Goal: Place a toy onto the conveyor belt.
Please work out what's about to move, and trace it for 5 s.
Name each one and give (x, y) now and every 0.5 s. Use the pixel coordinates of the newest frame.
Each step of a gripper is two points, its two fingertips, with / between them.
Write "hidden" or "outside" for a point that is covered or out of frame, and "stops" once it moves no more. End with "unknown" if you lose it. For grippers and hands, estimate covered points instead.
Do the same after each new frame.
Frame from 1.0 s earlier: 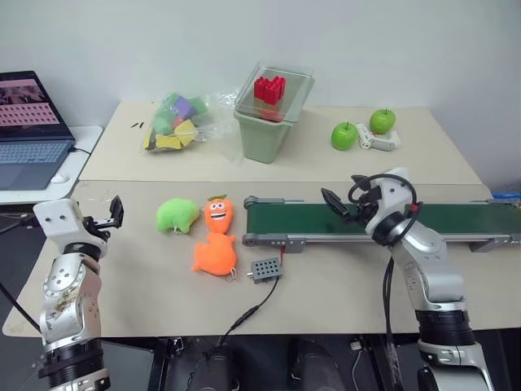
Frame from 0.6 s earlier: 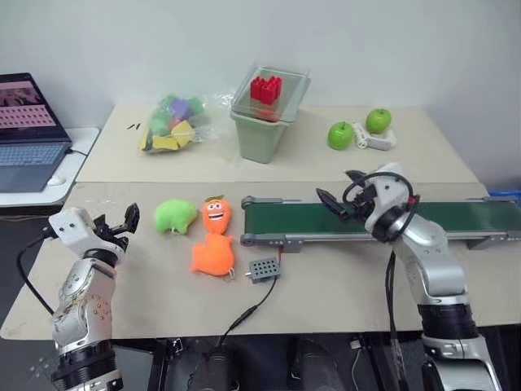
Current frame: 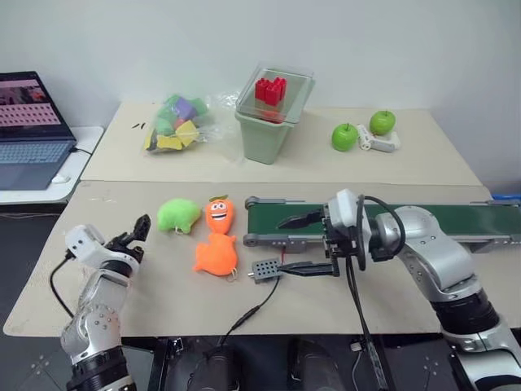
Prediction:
green plush toy: (179, 215) (183, 214) (195, 210) (201, 209) (202, 209) (200, 138) (271, 204) (278, 209) (281, 209) (269, 214) (282, 215)
left gripper: (147, 215)/(130, 235) (163, 210)/(163, 235) (188, 191)/(185, 220) (195, 198)/(191, 222) (197, 204)/(195, 219) (204, 143)/(188, 137) (275, 216)/(281, 205) (279, 224)/(288, 204) (281, 227)/(293, 193) (259, 230)/(265, 197) (255, 226)/(261, 198)
right gripper: (277, 268)/(277, 226) (276, 266)/(277, 225) (278, 259)/(286, 222) (284, 258)/(294, 227) (284, 257)/(294, 226) (284, 255)/(294, 226) (300, 241)/(315, 215) (303, 242)/(318, 214) (304, 241)/(320, 213) (303, 240)/(318, 213) (299, 240)/(313, 213)

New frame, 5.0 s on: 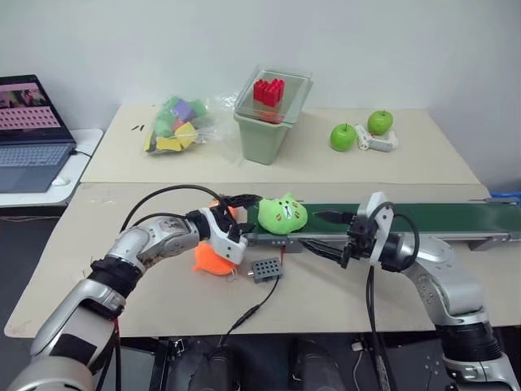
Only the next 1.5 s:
green plush toy: (282, 215) (323, 214) (371, 215) (406, 217)
left gripper: (255, 226)/(261, 198) (198, 188)/(174, 168) (150, 165)/(98, 164) (123, 176)/(76, 179)
right gripper: (299, 240)/(313, 213) (300, 243)/(314, 216) (302, 228)/(321, 206) (302, 203)/(328, 186)

